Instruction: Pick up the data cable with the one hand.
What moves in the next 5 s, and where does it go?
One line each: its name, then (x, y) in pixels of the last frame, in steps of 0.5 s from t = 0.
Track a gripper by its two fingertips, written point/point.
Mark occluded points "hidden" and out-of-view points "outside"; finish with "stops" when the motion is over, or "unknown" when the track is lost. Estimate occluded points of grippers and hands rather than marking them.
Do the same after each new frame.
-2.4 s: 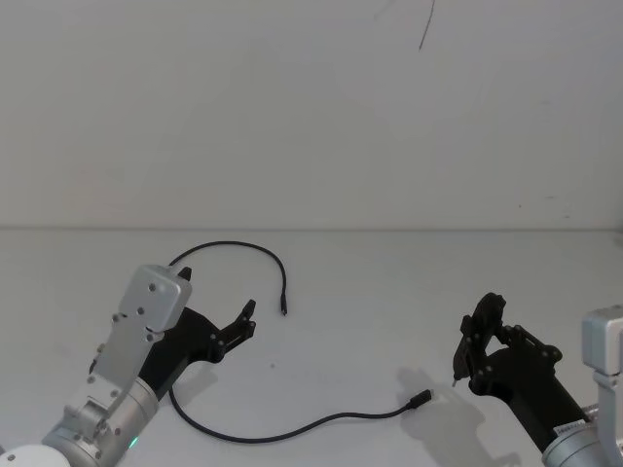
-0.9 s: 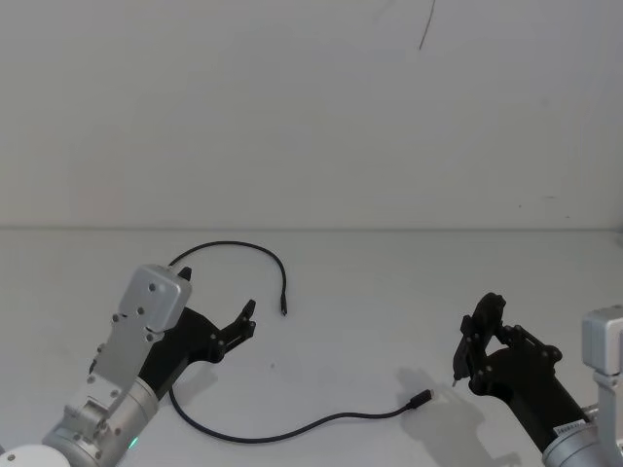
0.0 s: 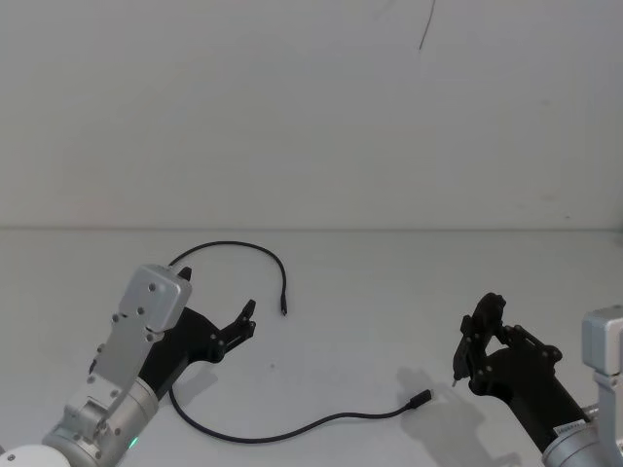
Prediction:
robot's left gripper: (192, 269)/(252, 303) (192, 269)/(252, 303) (206, 281)/(262, 321) (225, 312)/(271, 363) (262, 337)/(298, 393) (290, 348)/(323, 404) (305, 357)/(336, 412) (318, 364)/(347, 420) (324, 375)/(354, 429) (329, 384)/(352, 426) (335, 398)/(344, 414)

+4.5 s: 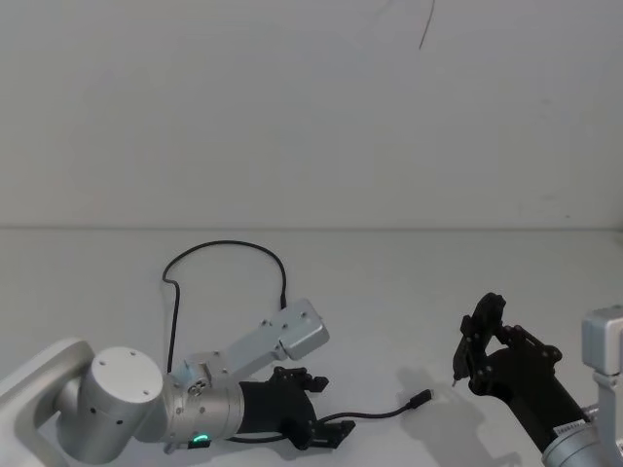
black data cable: (261, 356) (259, 352) (254, 347) (250, 347) (245, 347) stops
black electric screwdriver: (477, 335) (477, 335) (478, 335) (491, 325) (504, 315) (495, 320) (484, 322) (483, 327) (480, 332) (476, 335) (473, 334)
robot's left gripper: (329, 384)/(352, 426) (335, 398)/(344, 414) (335, 404)/(337, 408) (321, 409)/(323, 414) (308, 414)/(310, 419) (302, 411)/(303, 416) stops
robot's right gripper: (469, 323)/(487, 318) (469, 323)/(487, 318) (470, 323)/(487, 318) (491, 307)/(509, 304) (503, 297)/(520, 297) (495, 304)/(509, 305) (482, 306)/(496, 308) (484, 310)/(497, 313) (483, 318)/(495, 322) (477, 319)/(489, 324) (473, 317)/(486, 321)

